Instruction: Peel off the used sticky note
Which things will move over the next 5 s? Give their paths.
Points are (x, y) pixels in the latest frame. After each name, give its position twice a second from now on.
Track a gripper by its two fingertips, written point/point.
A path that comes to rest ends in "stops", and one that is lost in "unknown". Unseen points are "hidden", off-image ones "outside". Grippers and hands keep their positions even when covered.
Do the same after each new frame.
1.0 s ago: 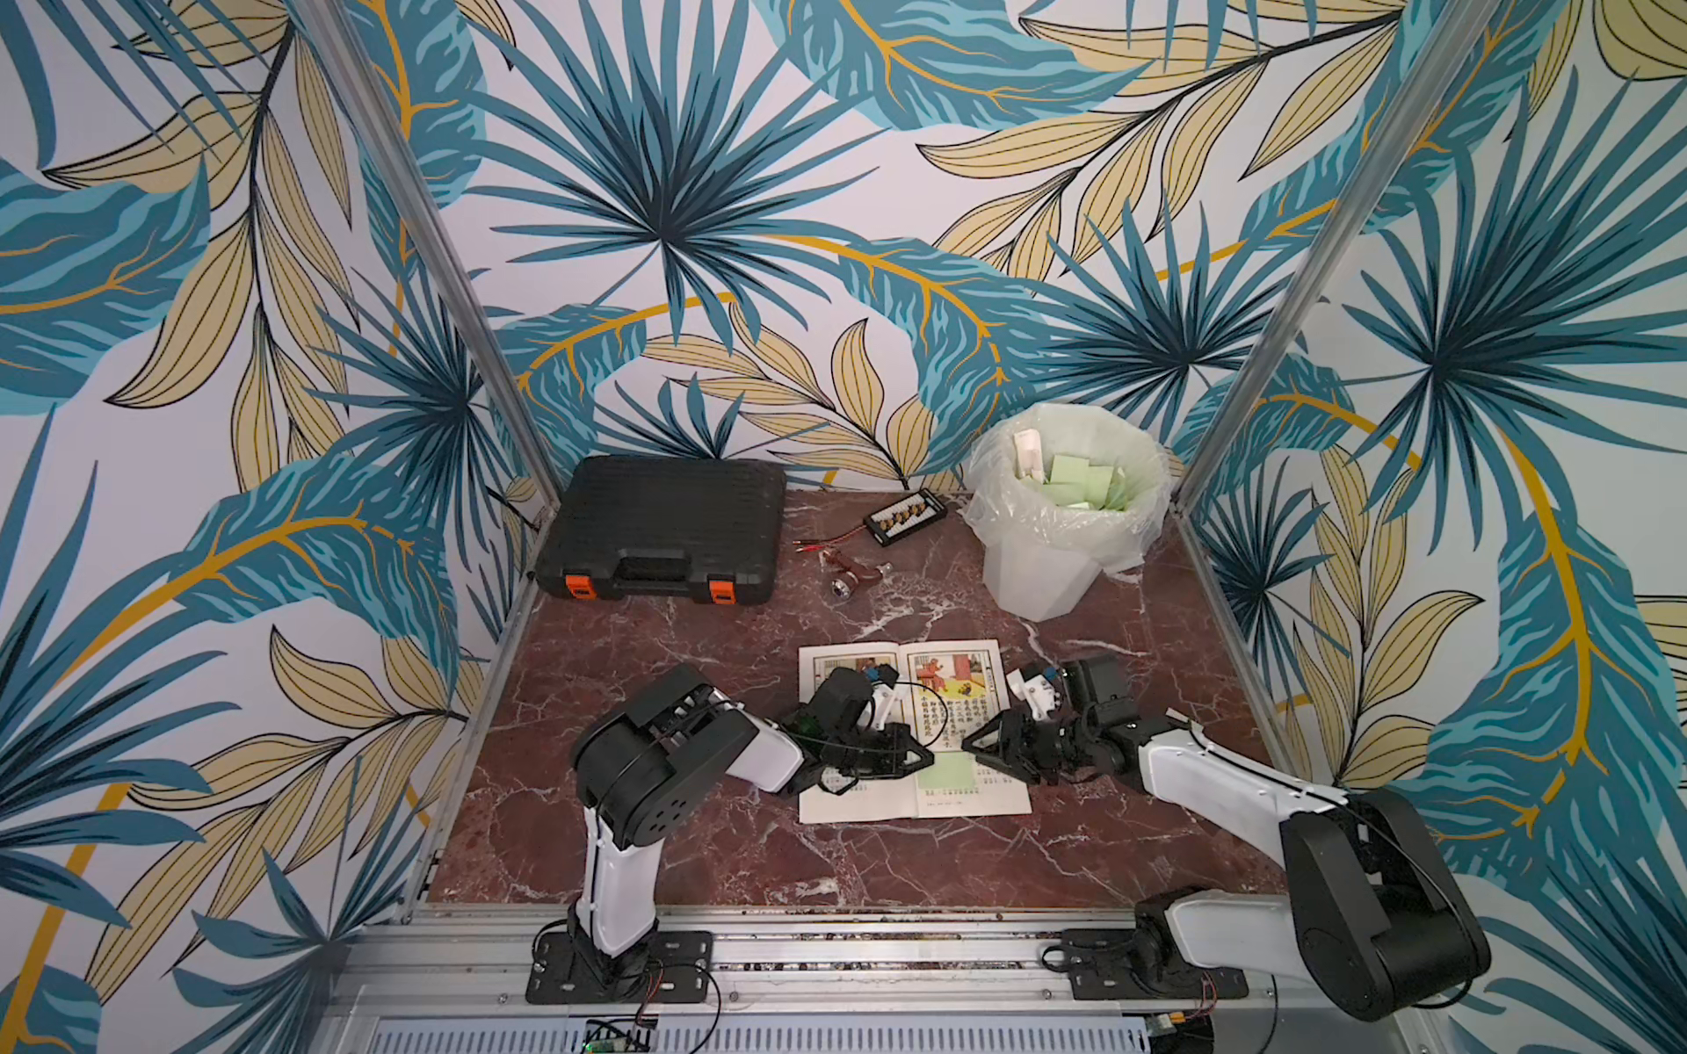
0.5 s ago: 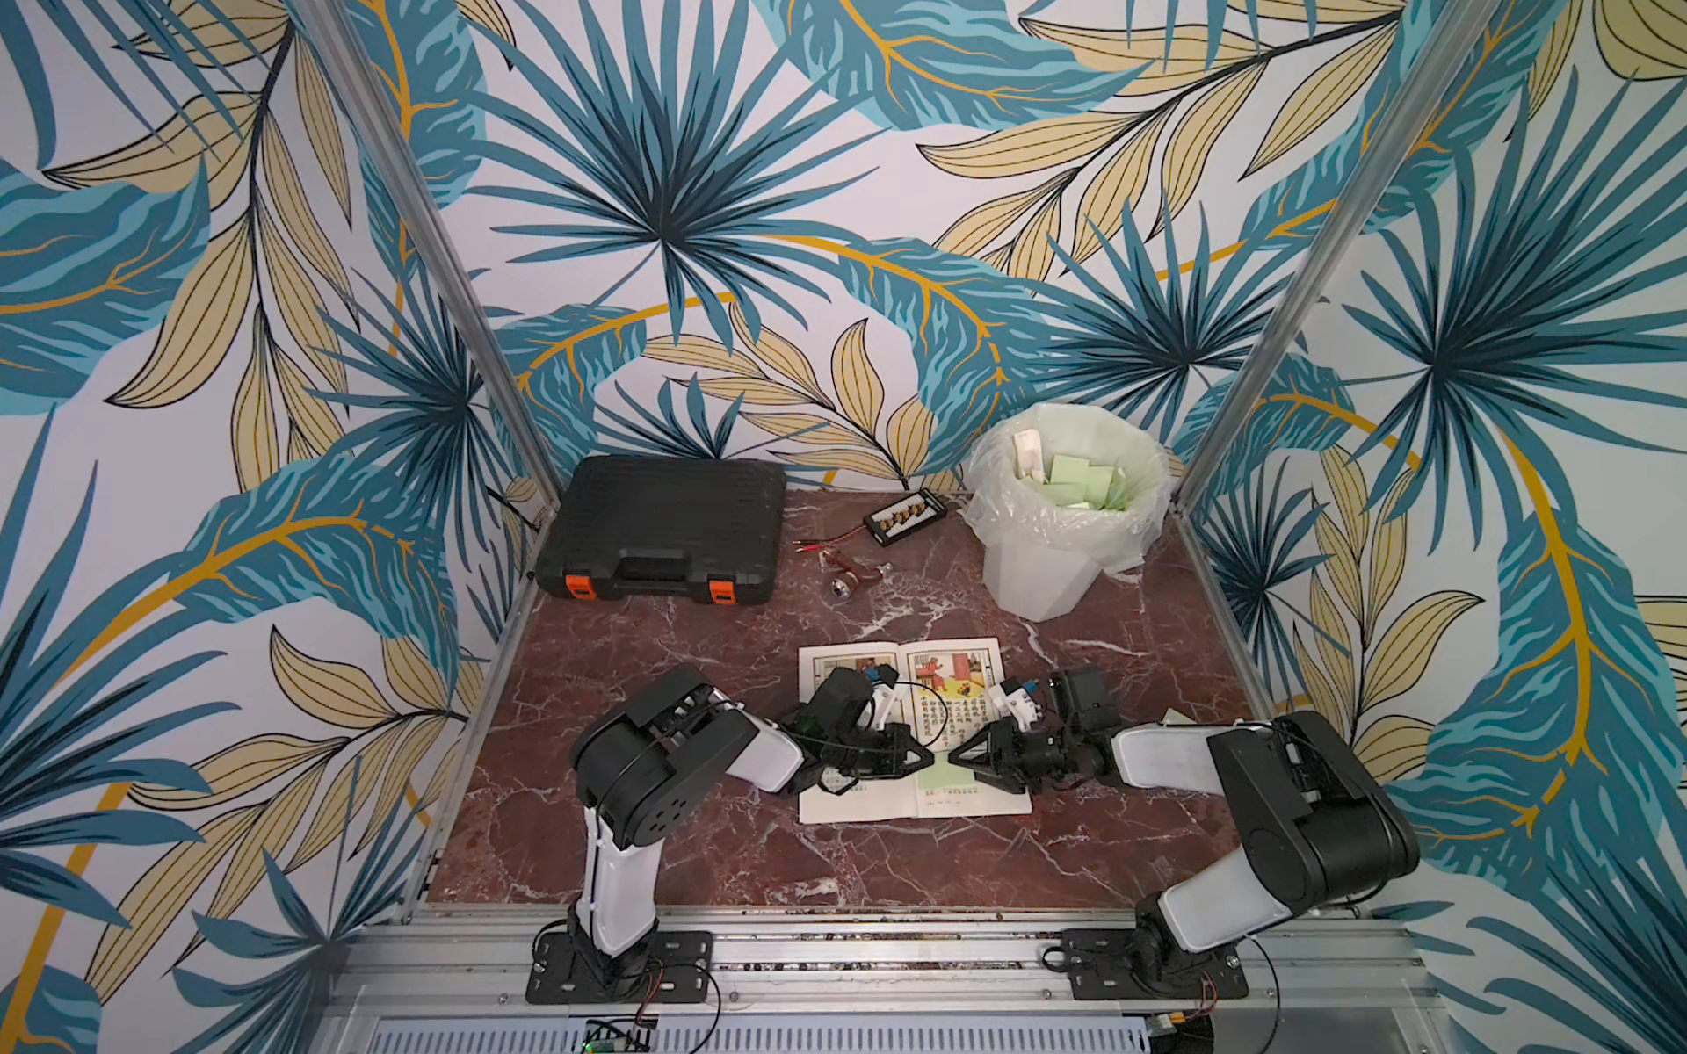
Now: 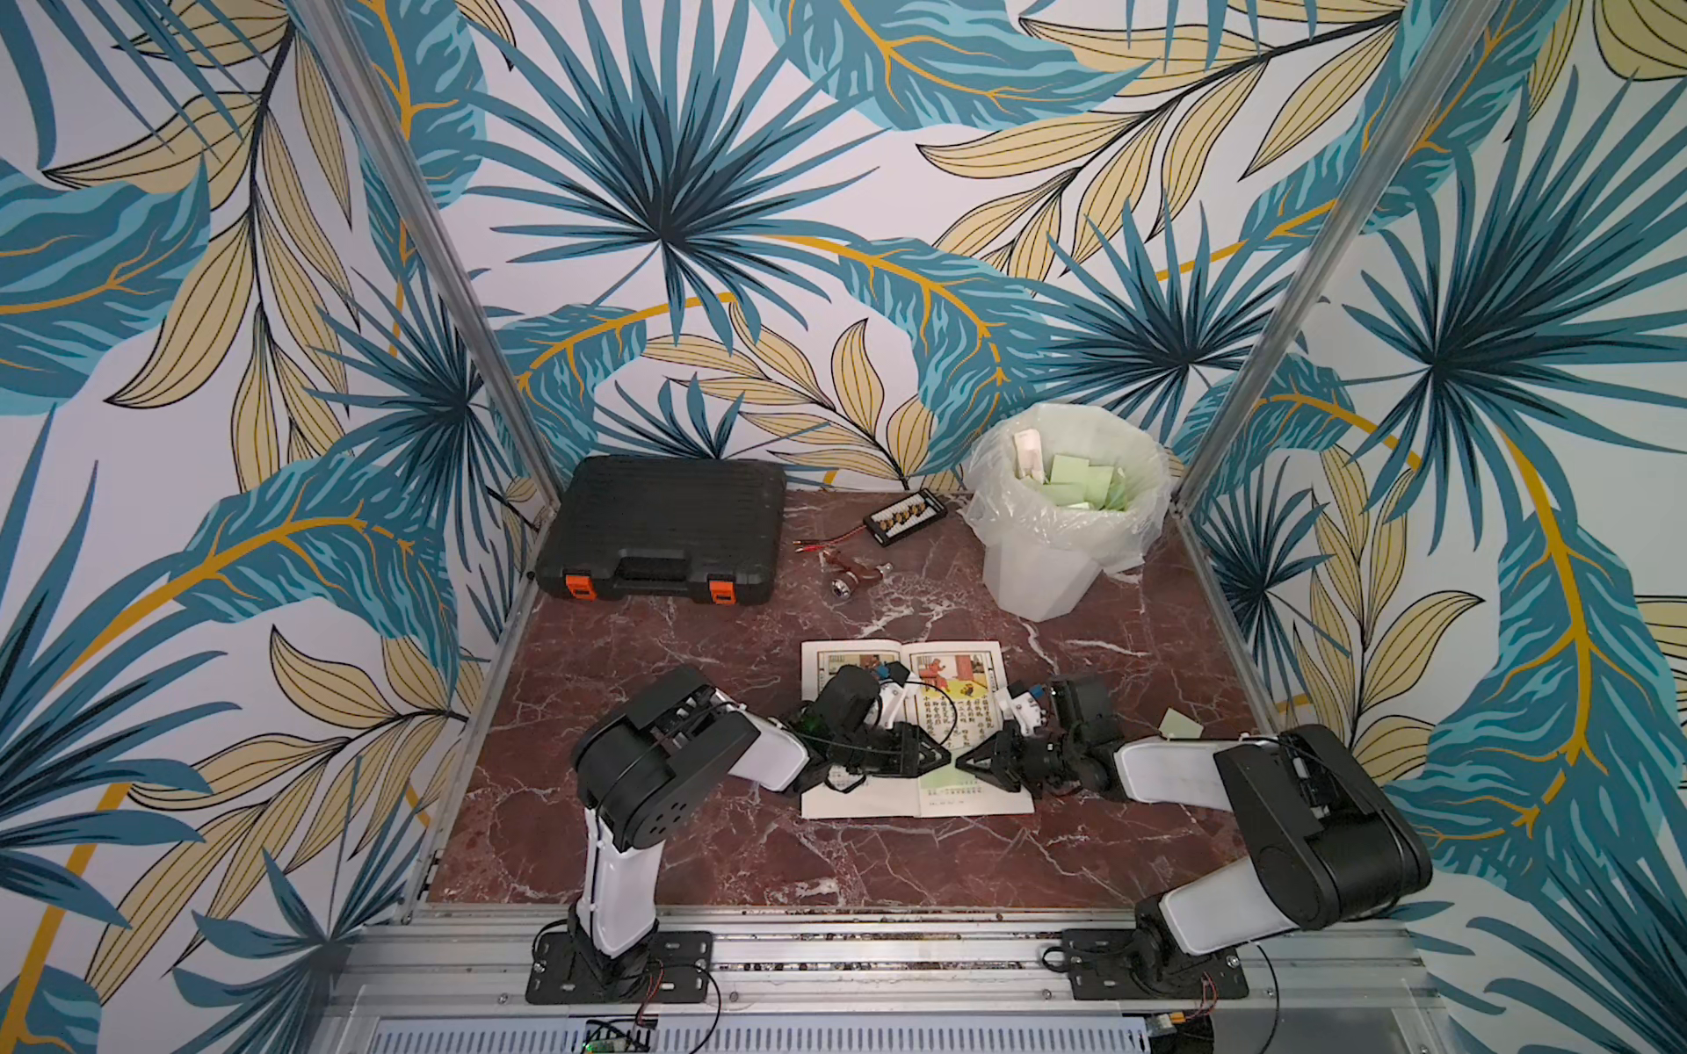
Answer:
light green sticky note: (952, 769) (973, 747) (1020, 577) (1065, 506) (1097, 485) stops
open picture book: (912, 727) (906, 716) (902, 711) (902, 711) (896, 709) (883, 711) stops
robot's left gripper: (929, 760)/(944, 759) (916, 749)/(931, 746) (912, 743)/(928, 741) (914, 742)/(931, 741) (907, 742)/(928, 742) (883, 746)/(919, 749) (853, 659)/(911, 673) (653, 662)/(732, 655) (582, 698)/(658, 677) (613, 650)/(682, 643) (633, 635)/(699, 635)
robot's right gripper: (962, 761)/(962, 761) (986, 748)/(987, 748) (1033, 570)/(1033, 570) (1113, 461)/(1113, 462) (1099, 433)/(1145, 470) (1114, 446)/(1167, 479) (1099, 597)/(1157, 612) (1114, 680)/(1177, 697) (1137, 687)/(1205, 711) (1112, 646)/(1180, 658) (1073, 618)/(1137, 614)

